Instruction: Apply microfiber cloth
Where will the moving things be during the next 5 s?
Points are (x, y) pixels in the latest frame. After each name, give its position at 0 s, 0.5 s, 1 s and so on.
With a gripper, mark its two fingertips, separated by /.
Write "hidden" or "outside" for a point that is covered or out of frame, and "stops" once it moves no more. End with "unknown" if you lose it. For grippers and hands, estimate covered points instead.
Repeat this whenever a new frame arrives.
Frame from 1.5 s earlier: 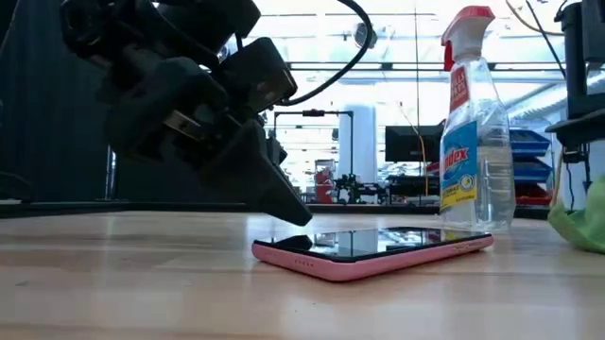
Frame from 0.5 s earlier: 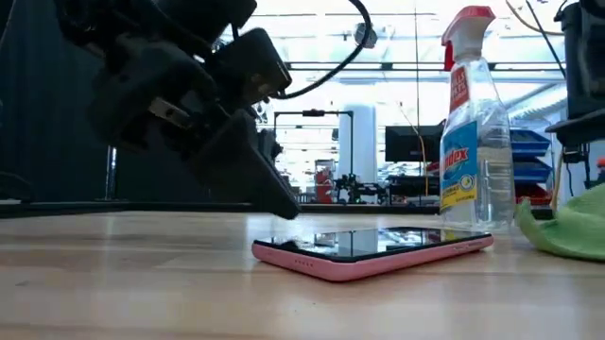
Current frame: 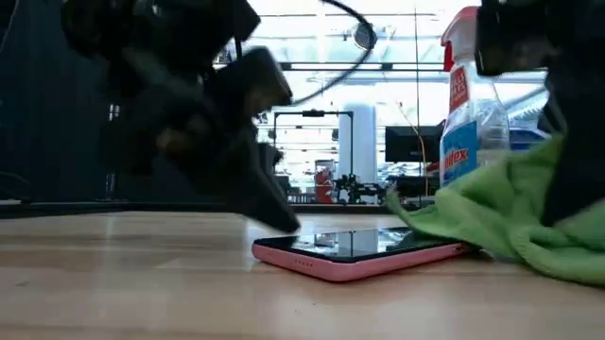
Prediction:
pink smartphone: (371, 251) (372, 254) (374, 257) (374, 258) (379, 257) (386, 256) (437, 258) (448, 260) (454, 261) stops
green microfiber cloth: (529, 212) (512, 190) (495, 169) (492, 108) (468, 150) (439, 219) (455, 213) (475, 230) (477, 227) (516, 214) (565, 189)
left gripper: (290, 230)/(297, 224) (322, 206)/(327, 200) (353, 182)/(357, 176) (371, 174)/(373, 168) (370, 198)/(373, 193) (367, 230)/(371, 226) (380, 231)/(383, 226) (385, 231)/(388, 226) (388, 231)/(391, 225) (391, 229)/(394, 224) (385, 209)/(388, 204)
right gripper: (544, 230)/(541, 223) (501, 188)/(497, 181) (457, 145)/(453, 139) outside outside (363, 225)/(363, 217) (408, 211)/(407, 203) (467, 220)/(464, 213) (460, 225)/(458, 217) outside outside

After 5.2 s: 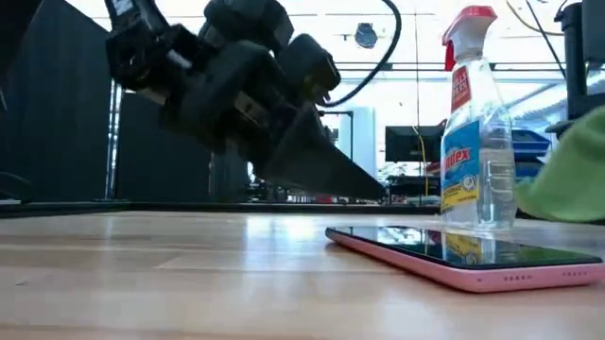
pink smartphone: (458, 258) (458, 258) (458, 258) (458, 258) (469, 259) (458, 235) (452, 170) (397, 122) (346, 189) (346, 203) (346, 217)
green microfiber cloth: (577, 174) (578, 209) (579, 223) (579, 223) (579, 223) (571, 220) (567, 218) stops
left gripper: (380, 196)/(383, 191) (317, 187)/(321, 181) (284, 202)/(290, 195) (320, 248)/(325, 242) (350, 249)/(354, 243) (360, 248)/(365, 242) (314, 184)/(321, 176) (246, 138)/(254, 131) (225, 121)/(232, 114) stops
right gripper: outside outside (502, 195)/(473, 166) (480, 220)/(447, 196) (476, 236)/(426, 177) (454, 225)/(413, 182) (447, 157)/(413, 140) (394, 123)/(375, 118) (352, 195)/(343, 198) (356, 216)/(352, 222) (352, 214)/(351, 231)

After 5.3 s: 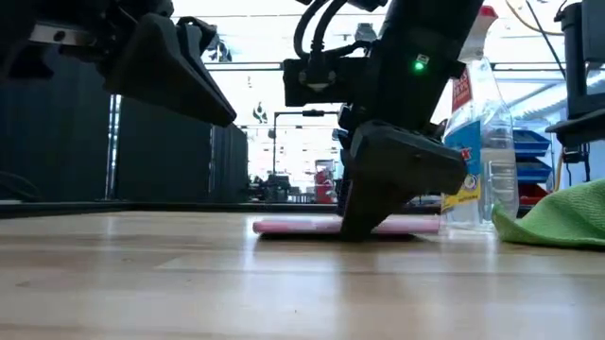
pink smartphone: (346, 226) (346, 228) (347, 229) (348, 231) (349, 231) (351, 232) (354, 233) (358, 234) stops
left gripper: (227, 124)/(233, 116) (251, 120)/(257, 113) (276, 116)/(280, 110) (290, 128)/(294, 123) (290, 166)/(296, 161) (289, 204)/(297, 198) (291, 204)/(298, 199) (295, 148)/(299, 143) (295, 230)/(302, 223) (279, 220)/(285, 214) (262, 203)/(278, 186)
right gripper: (350, 213)/(351, 237) outside outside outside outside outside (414, 227)/(397, 186) (404, 195)/(396, 168) (399, 220)/(394, 195) (410, 226)/(400, 207) (400, 204)/(399, 187)

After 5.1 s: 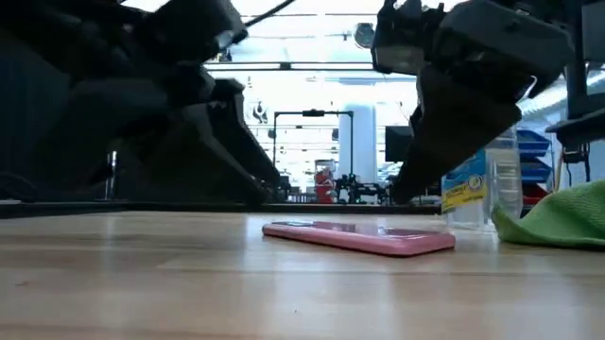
pink smartphone: (359, 238) (359, 238) (355, 237) (350, 237) (346, 236) (337, 236) (327, 235) (324, 231) (314, 225) (305, 218) (304, 211)
left gripper: (259, 201)/(277, 180) (266, 171)/(276, 157) (270, 184)/(289, 159) (274, 197)/(301, 161) (278, 211)/(314, 162) (275, 222)/(311, 181) (268, 236)/(305, 203) (270, 234)/(308, 205) (282, 235)/(321, 205) (294, 236)/(333, 205) (302, 230)/(333, 212)
right gripper: (398, 199)/(399, 182) (397, 152)/(402, 144) (407, 178)/(399, 161) (418, 203)/(397, 179) (428, 229)/(394, 197) (405, 236)/(380, 209) (397, 244)/(370, 212) (399, 239)/(366, 200) (376, 238)/(344, 198) (352, 237)/(322, 195) (342, 224)/(315, 185)

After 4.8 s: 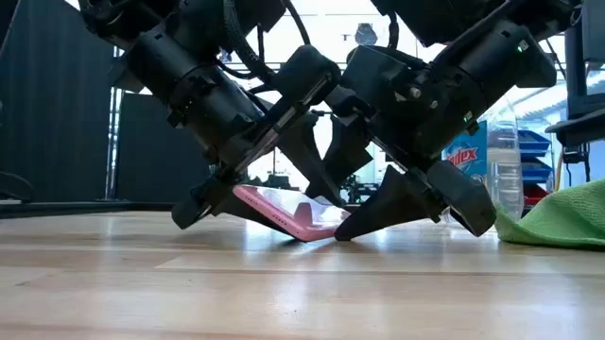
pink smartphone: (299, 213) (310, 190) (310, 121) hidden hidden hidden hidden hidden hidden hidden (329, 3)
left gripper: (301, 237)/(340, 205) (304, 206)/(323, 202) (301, 136)/(313, 136) outside outside outside outside outside outside outside outside
right gripper: (338, 236)/(309, 194) (345, 212)/(321, 177) outside outside outside outside outside outside outside outside outside

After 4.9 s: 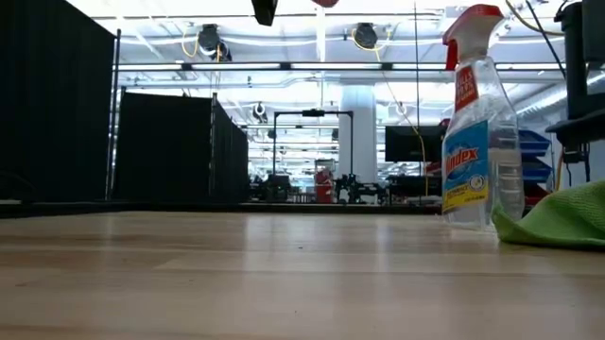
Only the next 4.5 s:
pink smartphone: (327, 1) (338, 9) (344, 24) (345, 37) (344, 44) stops
left gripper: outside (354, 8)/(359, 5) (350, 34)/(354, 31) (352, 48)/(356, 46) (351, 55)/(355, 53) stops
right gripper: outside (531, 2)/(500, 9) (535, 9)/(503, 41) (516, 31)/(494, 59) (499, 51)/(488, 68) (488, 53)/(486, 64) (480, 61)/(480, 68) (491, 44)/(485, 66) (490, 42)/(486, 68) (489, 38)/(486, 67)

